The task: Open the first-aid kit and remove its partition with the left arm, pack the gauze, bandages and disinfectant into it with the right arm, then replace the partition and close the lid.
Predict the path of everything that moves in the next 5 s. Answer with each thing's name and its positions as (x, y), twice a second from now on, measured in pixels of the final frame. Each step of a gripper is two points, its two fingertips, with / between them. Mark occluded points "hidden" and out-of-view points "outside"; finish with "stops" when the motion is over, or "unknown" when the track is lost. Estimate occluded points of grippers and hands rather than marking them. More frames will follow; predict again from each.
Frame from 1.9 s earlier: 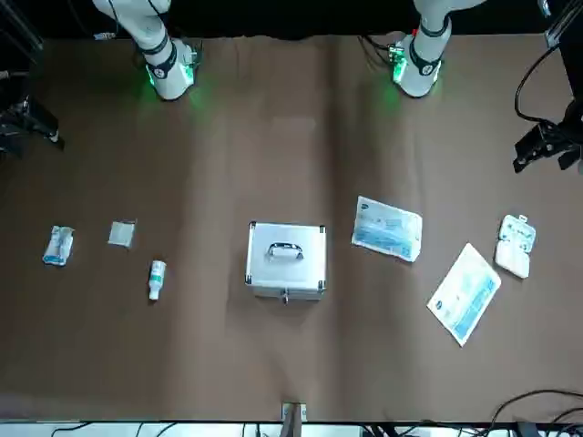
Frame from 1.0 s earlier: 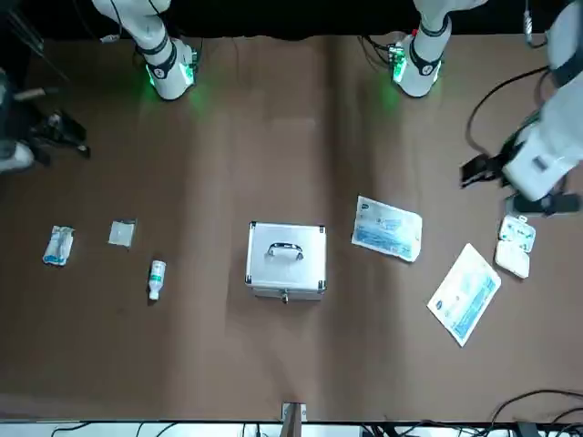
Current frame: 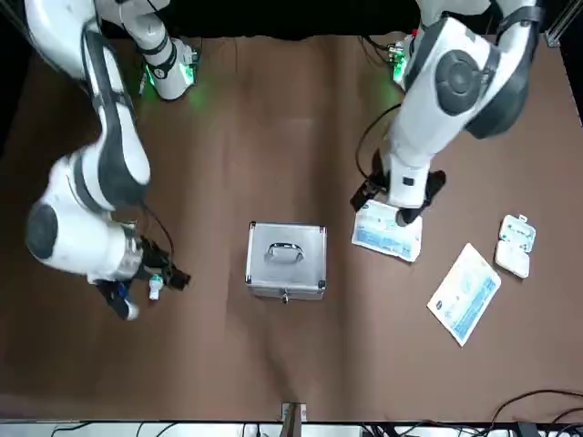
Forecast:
left gripper: (186, 287)/(179, 267) (210, 311)/(201, 282) (236, 317)/(228, 284) (248, 303)/(239, 270) (255, 296)/(245, 265) stops
right gripper: (355, 210)/(352, 201) (332, 231)/(326, 225) (313, 257)/(310, 247) (301, 264)/(301, 250) (297, 264)/(297, 248) (293, 264)/(294, 248) (290, 265)/(292, 248) (287, 263)/(289, 247) (285, 263)/(287, 246) (283, 262)/(286, 246) (285, 256)/(286, 248)

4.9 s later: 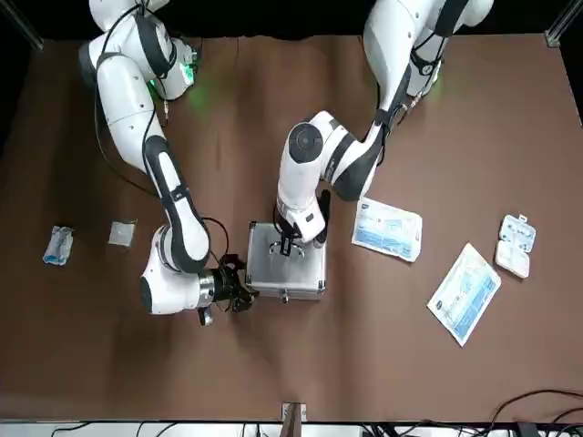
right gripper: (285, 256)/(286, 247) (285, 257)/(286, 250) (286, 251)/(286, 245) (286, 246)/(286, 239) (286, 240)/(286, 234) (286, 234)/(286, 228) (286, 227)/(286, 221) (285, 220)/(286, 213) (285, 215)/(286, 208) (284, 211)/(285, 205) (283, 207)/(284, 200)

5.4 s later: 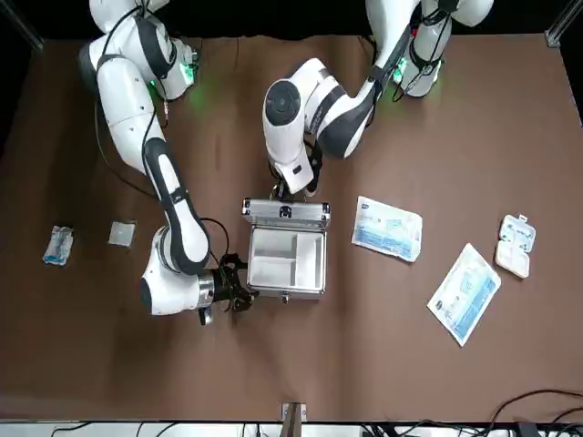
left gripper: (259, 294)/(249, 265) (259, 294)/(249, 265) (259, 294)/(249, 265) (259, 294)/(249, 265) (259, 294)/(249, 265) (259, 294)/(249, 265) (259, 294)/(249, 264) (255, 294)/(245, 264) (242, 297)/(233, 265) (215, 293)/(203, 262) (182, 288)/(166, 260)
right gripper: (281, 203)/(282, 196) (277, 198)/(279, 190) (276, 195)/(278, 187) (275, 187)/(278, 179) (275, 172)/(277, 164) (282, 163)/(282, 153) (309, 170)/(307, 162) (355, 199)/(351, 191) (405, 222)/(399, 213) (443, 225)/(437, 214) (467, 217)/(463, 204)

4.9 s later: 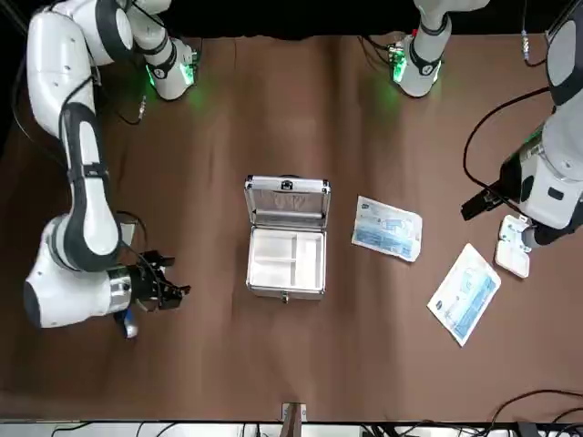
left gripper: (189, 289)/(174, 260) (159, 284)/(145, 264) (127, 275)/(117, 276) (87, 259)/(80, 251) (87, 239)/(79, 225) (119, 262)/(115, 250) (143, 275)/(140, 265) (163, 283)/(161, 274) (167, 282)/(164, 274) (168, 276)/(149, 273) (167, 273)/(150, 272)
right gripper: (466, 219)/(462, 208) (471, 205)/(469, 186) (481, 179)/(480, 153) (455, 202)/(454, 178) (407, 218)/(404, 196) (350, 227)/(346, 207) (316, 238)/(311, 221) (293, 251)/(288, 236) (289, 253)/(283, 239) (288, 255)/(283, 242) (295, 255)/(283, 247)

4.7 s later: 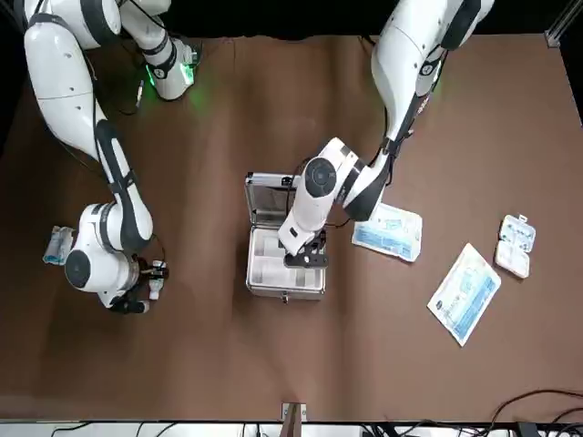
white partition tray: (286, 259) (286, 259) (286, 259) (286, 259) (286, 259) (286, 259) (286, 257) (290, 254) (319, 265) (347, 283) (373, 302)
small white disinfectant bottle: (157, 280) (158, 280) (149, 284) (146, 288) (150, 288) (147, 285) (151, 282) (156, 281) (178, 276) (209, 271) (243, 266)
left gripper: (168, 274)/(149, 272) (166, 272)/(151, 272) (159, 277)/(142, 275) (155, 280)/(139, 278) (160, 279)/(143, 277) (157, 275)/(140, 273) (161, 271)/(144, 270) (166, 270)/(148, 268) (189, 267)/(171, 265) (221, 261)/(203, 260) (254, 254)/(236, 254)
right gripper: (294, 256)/(281, 246) (295, 255)/(284, 248) (295, 254)/(289, 251) (295, 254)/(291, 252) (295, 254)/(291, 252) (295, 254)/(291, 252) (294, 251)/(290, 249) (298, 247)/(293, 245) (327, 255)/(323, 253) (354, 271)/(350, 269) (378, 289)/(373, 286)

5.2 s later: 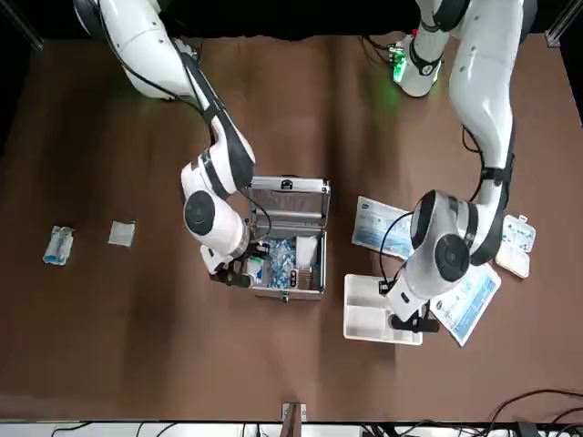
small white disinfectant bottle: (256, 264) (266, 267) stops
left gripper: (267, 251)/(250, 251) (273, 255)/(257, 253) (273, 256)/(256, 254) (233, 264)/(219, 264) (170, 276)/(161, 281) (128, 263)/(121, 271) (119, 239)/(111, 248) (120, 231)/(113, 241) (124, 228)/(119, 240) (126, 229)/(122, 241) (127, 234)/(124, 244)
right gripper: (387, 296)/(383, 293) (386, 301)/(381, 298) (385, 303)/(377, 298) (398, 292)/(390, 281) (420, 273)/(417, 253) (451, 220)/(449, 196) (483, 208)/(481, 185) (492, 206)/(490, 183) stops

